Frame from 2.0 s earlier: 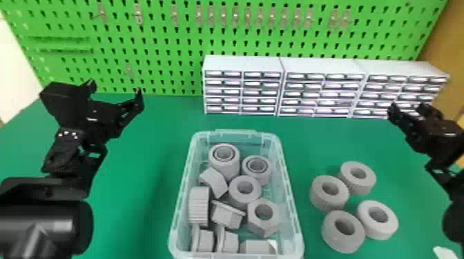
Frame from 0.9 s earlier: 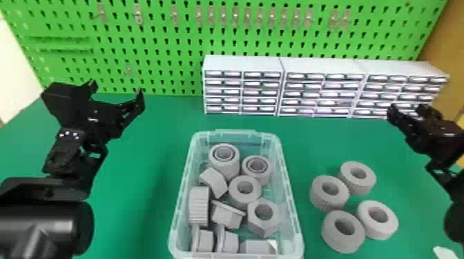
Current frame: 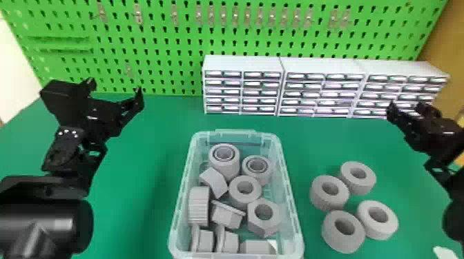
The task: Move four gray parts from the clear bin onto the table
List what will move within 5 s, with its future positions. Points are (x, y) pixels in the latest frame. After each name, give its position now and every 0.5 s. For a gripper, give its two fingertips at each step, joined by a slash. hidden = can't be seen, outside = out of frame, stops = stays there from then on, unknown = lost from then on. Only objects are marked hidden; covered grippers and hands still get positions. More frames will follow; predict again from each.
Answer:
robot's right gripper: (390, 103)/(416, 103) (390, 103)/(415, 103) (388, 104)/(414, 104) (387, 105)/(413, 105) (385, 106)/(411, 106) (383, 106)/(408, 106) (380, 106)/(405, 106) stops

